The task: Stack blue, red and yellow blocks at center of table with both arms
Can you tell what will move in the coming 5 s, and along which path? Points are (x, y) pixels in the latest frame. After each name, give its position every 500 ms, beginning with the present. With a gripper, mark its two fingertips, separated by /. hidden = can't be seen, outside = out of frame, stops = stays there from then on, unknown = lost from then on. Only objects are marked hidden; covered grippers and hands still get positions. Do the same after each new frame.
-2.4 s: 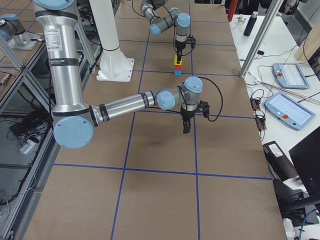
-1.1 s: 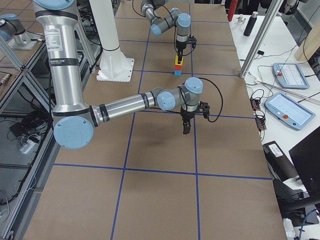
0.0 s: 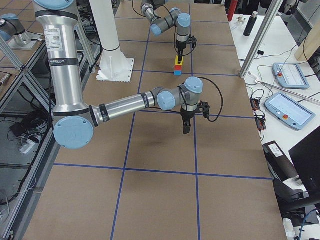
robot's left gripper: (180, 59)/(179, 63) (180, 59)/(179, 63) (180, 59)/(179, 64) (180, 57)/(179, 64) (181, 50)/(180, 57) (182, 26)/(180, 32) (185, 5)/(182, 10) outside/(182, 3) stops
robot's right gripper: (184, 120)/(185, 133) (184, 120)/(185, 133) (184, 121)/(185, 133) (184, 120)/(185, 133) (184, 120)/(185, 132) (184, 120)/(185, 132) (186, 119)/(187, 132) (186, 122)/(186, 136) (182, 126)/(182, 141) (180, 129)/(180, 145) (180, 132)/(180, 147)

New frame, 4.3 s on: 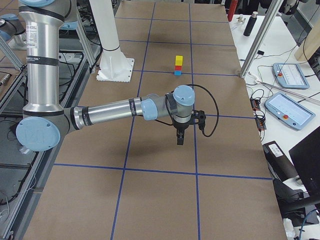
robot's right gripper: (180, 128)/(180, 143) (180, 130)/(180, 146) (182, 134)/(182, 149) (184, 134)/(185, 150) (187, 136)/(188, 152) stops

